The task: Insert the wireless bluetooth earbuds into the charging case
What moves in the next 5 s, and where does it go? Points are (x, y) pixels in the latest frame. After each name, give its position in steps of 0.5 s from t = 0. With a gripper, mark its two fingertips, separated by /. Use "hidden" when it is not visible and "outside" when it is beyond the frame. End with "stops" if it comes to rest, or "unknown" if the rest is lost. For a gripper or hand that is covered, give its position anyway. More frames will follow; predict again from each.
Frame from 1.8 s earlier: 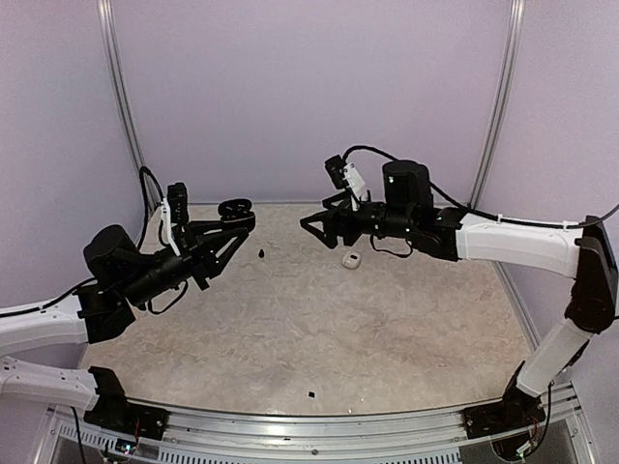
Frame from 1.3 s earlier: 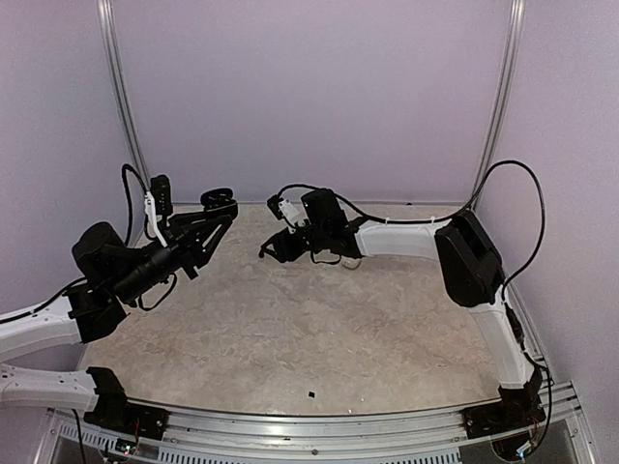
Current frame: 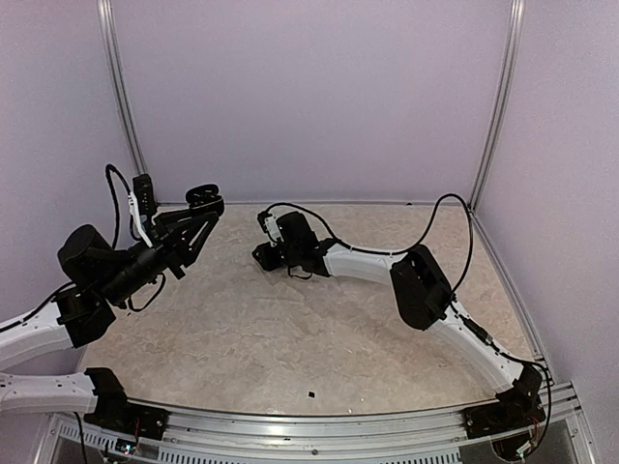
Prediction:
black earbud charging case: (205, 201) (202, 201) (200, 201) (203, 203) (215, 212) (229, 223) (237, 227) (236, 225) (237, 225) (233, 223) (232, 222)
black earbud: hidden hidden hidden hidden (316, 305) (320, 331) (319, 353) (322, 353) stops
robot's left gripper: (208, 209)/(214, 214) (205, 210)/(210, 215) (203, 210)/(208, 215) (206, 212)/(211, 217) (216, 221)/(222, 226) (234, 234)/(239, 239) (238, 235)/(244, 241) (238, 234)/(243, 240) (238, 233)/(244, 240) (235, 231)/(240, 238) (233, 230)/(238, 236)
robot's right gripper: (255, 256)/(267, 251) (257, 255)/(265, 252) (261, 253)/(266, 252) (274, 264)/(278, 262) (310, 298)/(312, 295) (327, 338)/(328, 333) (323, 360)/(323, 353) (330, 355)/(333, 338) (319, 339)/(324, 324) (306, 316)/(313, 303) (318, 349)/(325, 337)

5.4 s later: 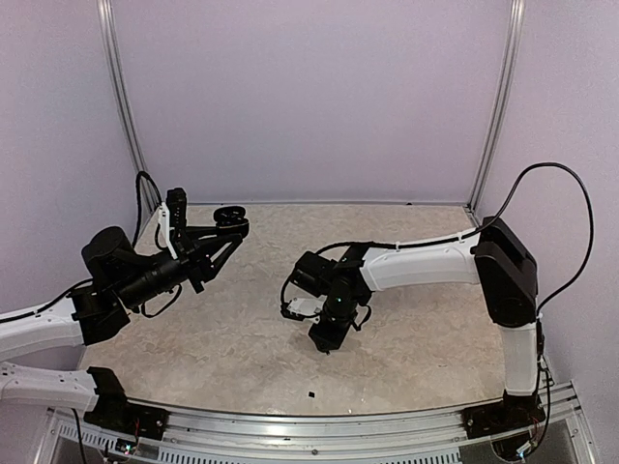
black earbud: (326, 350) (334, 368) hidden hidden hidden hidden (348, 393) stops
robot's right gripper: (321, 350)/(326, 341) (329, 369)/(332, 362) (349, 392)/(353, 380) (345, 398)/(350, 387) (343, 406)/(348, 391) (354, 405)/(359, 387) (362, 392)/(367, 376) (349, 398)/(354, 381) (336, 397)/(340, 383) (341, 397)/(345, 385) (347, 398)/(350, 391)

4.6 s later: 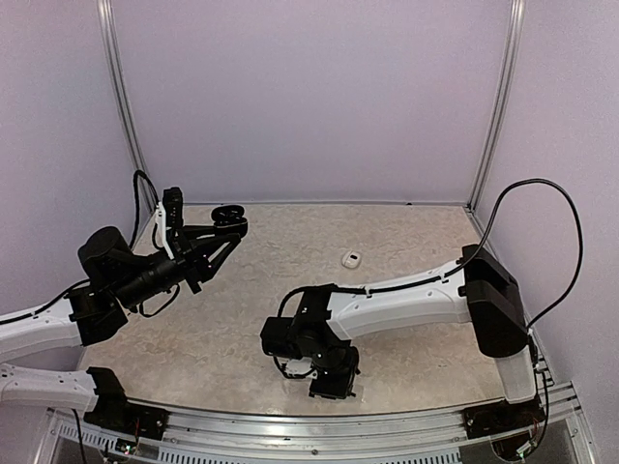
black earbud charging case: (229, 221) (229, 221) (229, 221) (229, 221) (229, 221) (229, 221) (229, 221) (232, 222) (240, 228) (253, 242) (253, 235)
black earbud: (350, 393) (351, 393) (351, 393) (351, 393) (351, 393) (351, 393) (351, 393) hidden hidden (264, 230) (238, 238)
robot's left gripper: (232, 229)/(237, 236) (232, 229)/(237, 236) (232, 229)/(237, 236) (232, 229)/(237, 236) (232, 229)/(237, 236) (232, 229)/(237, 236) (232, 229)/(237, 236) (234, 231)/(239, 237) (240, 233)/(245, 240) (255, 247)/(258, 257) (256, 241)/(261, 253)
robot's right gripper: (342, 397)/(345, 386) (347, 398)/(349, 391) (346, 401)/(349, 390) (345, 401)/(348, 390) (341, 399)/(344, 388) (343, 400)/(346, 389) (344, 398)/(346, 391) (324, 370)/(327, 365) (296, 275)/(299, 269) (272, 228)/(274, 220) (237, 238)/(240, 230)

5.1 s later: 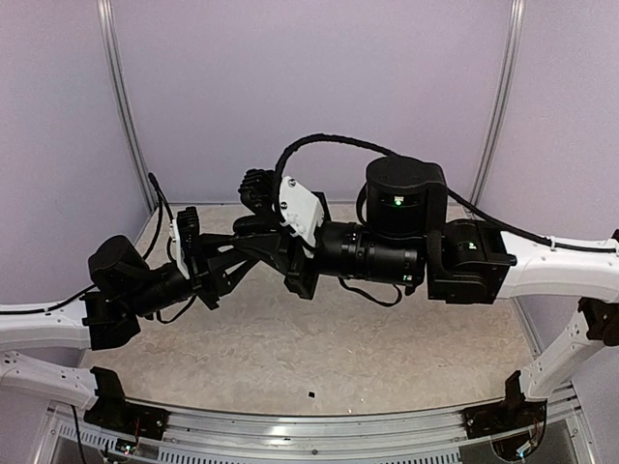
black earbud: (233, 240) (235, 225) (233, 228) (232, 228) (232, 228) (233, 230) (234, 232) (234, 235) (238, 234) (242, 233) hidden
robot's right gripper: (236, 238)/(239, 229) (239, 221)/(243, 214) (234, 226)/(239, 219) (234, 223)/(239, 217) (232, 225)/(237, 219) (234, 228)/(239, 221) (232, 232)/(239, 223) (231, 236)/(241, 220) (231, 238)/(244, 217) (238, 244)/(251, 219) (241, 241)/(252, 217)

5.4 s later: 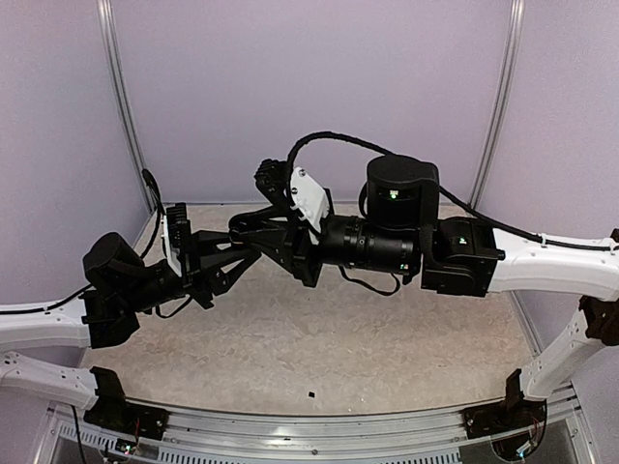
black earbud charging case: (248, 230) (248, 228) (251, 231) (255, 242) (256, 245) (258, 250) (260, 248) (264, 249) (265, 249) (265, 248) (302, 218)
robot's left gripper: (254, 238)/(257, 250) (253, 235)/(257, 247) (254, 236)/(258, 248) (260, 250)/(261, 264) (260, 250)/(262, 263) (261, 250)/(262, 263) (263, 247)/(264, 260) (268, 250)/(268, 263) (269, 250)/(270, 263) (268, 248)/(269, 261) (247, 225)/(262, 266)
robot's right gripper: (244, 235)/(252, 217) (250, 226)/(260, 210) (249, 226)/(260, 204) (267, 222)/(283, 180) (267, 261)/(271, 220) (267, 276)/(264, 242) (280, 264)/(281, 234) (278, 257)/(280, 234) (272, 257)/(274, 235) (272, 252)/(274, 241) (306, 222)/(309, 215)

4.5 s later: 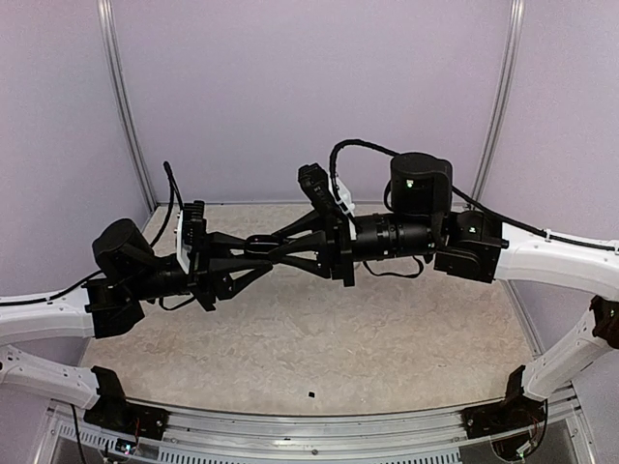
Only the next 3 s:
black earbud charging case: (265, 248) (304, 216) (316, 260) (310, 264) (309, 268) stops
robot's left gripper: (268, 248)/(269, 262) (245, 224)/(260, 264) (224, 219)/(251, 235) (223, 221)/(252, 228) (223, 227)/(253, 231) (223, 222)/(255, 220) (234, 228)/(267, 225)
robot's right gripper: (273, 252)/(274, 240) (309, 219)/(312, 212) (320, 257)/(324, 254) (313, 264)/(316, 262) (309, 267)/(315, 265) (310, 252)/(324, 244) (344, 220)/(367, 205)

